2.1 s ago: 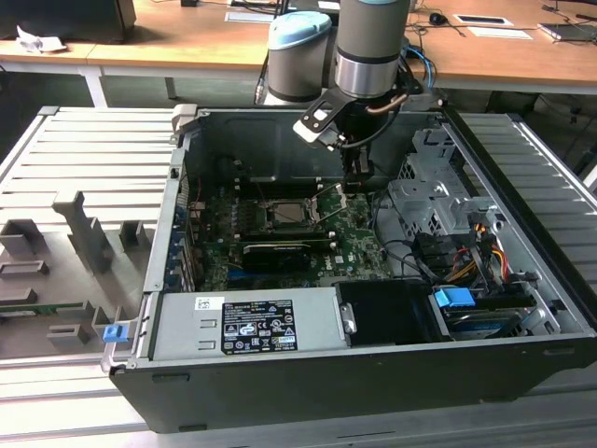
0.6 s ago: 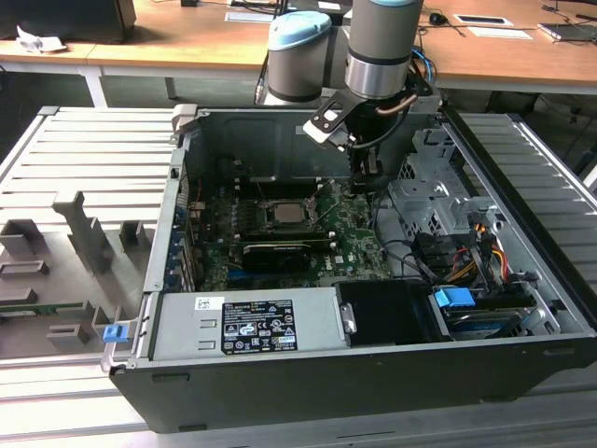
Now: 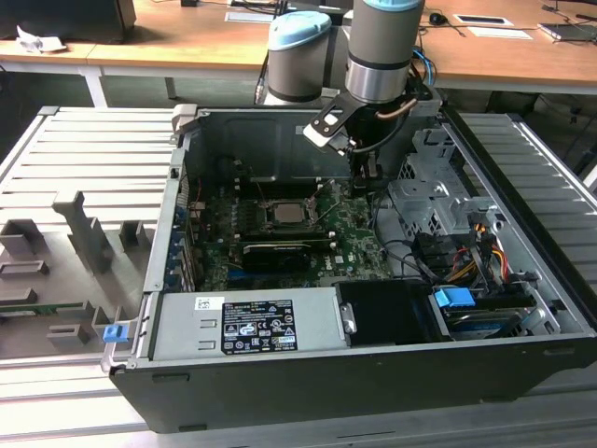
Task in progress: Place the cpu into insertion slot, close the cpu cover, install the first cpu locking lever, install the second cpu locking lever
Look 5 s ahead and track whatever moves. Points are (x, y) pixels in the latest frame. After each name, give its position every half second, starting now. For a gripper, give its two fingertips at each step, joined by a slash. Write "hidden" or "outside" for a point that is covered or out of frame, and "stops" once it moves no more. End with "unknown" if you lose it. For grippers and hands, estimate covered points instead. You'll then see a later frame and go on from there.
gripper: (356, 197)/(356, 197) (355, 198)/(355, 197) (351, 198)/(351, 197) (348, 198)/(347, 197) (345, 198)/(345, 197) (342, 198)/(342, 198) (339, 198)/(339, 198) (335, 198)/(335, 198) (333, 198)/(333, 198) stops

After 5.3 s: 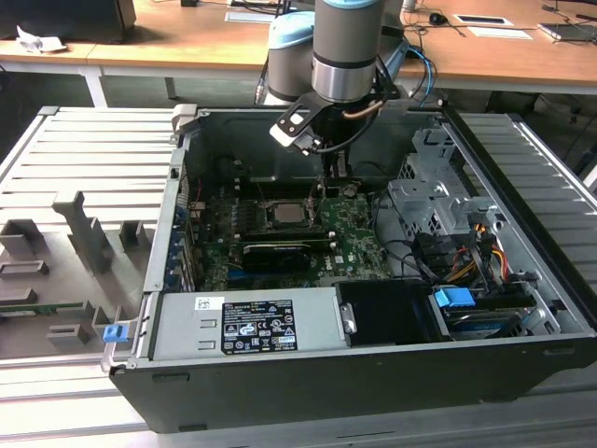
metal CPU socket cover: (316, 198) (316, 198) (315, 198) (314, 198) (314, 198) (313, 198) (313, 198) (310, 200) (302, 205) (295, 210) (289, 214)

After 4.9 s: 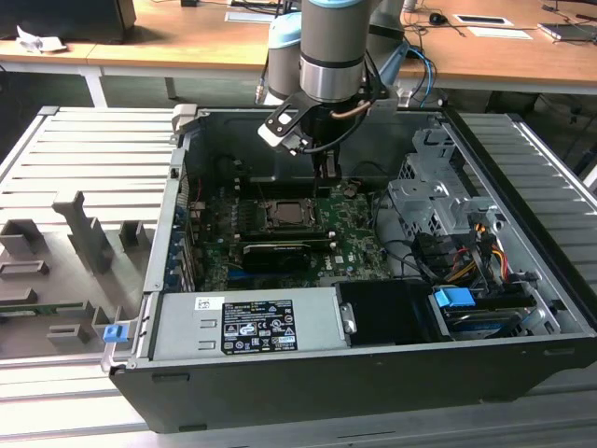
gripper: (321, 198)/(321, 198) (317, 199)/(317, 199) (315, 204)/(314, 203) (306, 207)/(306, 206) (296, 207)/(296, 207) (292, 207)/(292, 207) (288, 207)/(288, 207) (285, 207)/(285, 207) (285, 206)/(285, 206) (285, 205)/(285, 204) (285, 201)/(285, 201)

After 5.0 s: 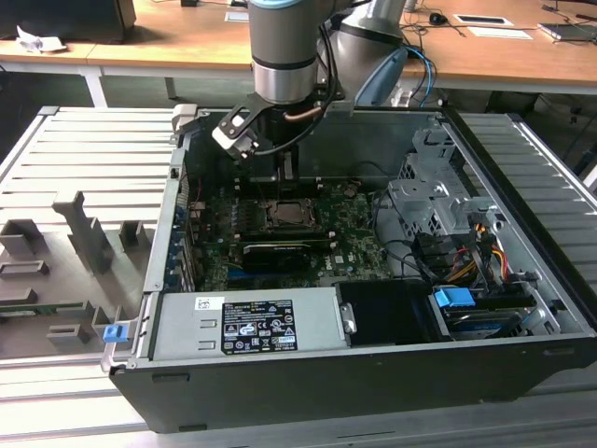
gripper: (285, 201)/(285, 201) (286, 197)/(286, 196) (286, 187)/(286, 186) stops

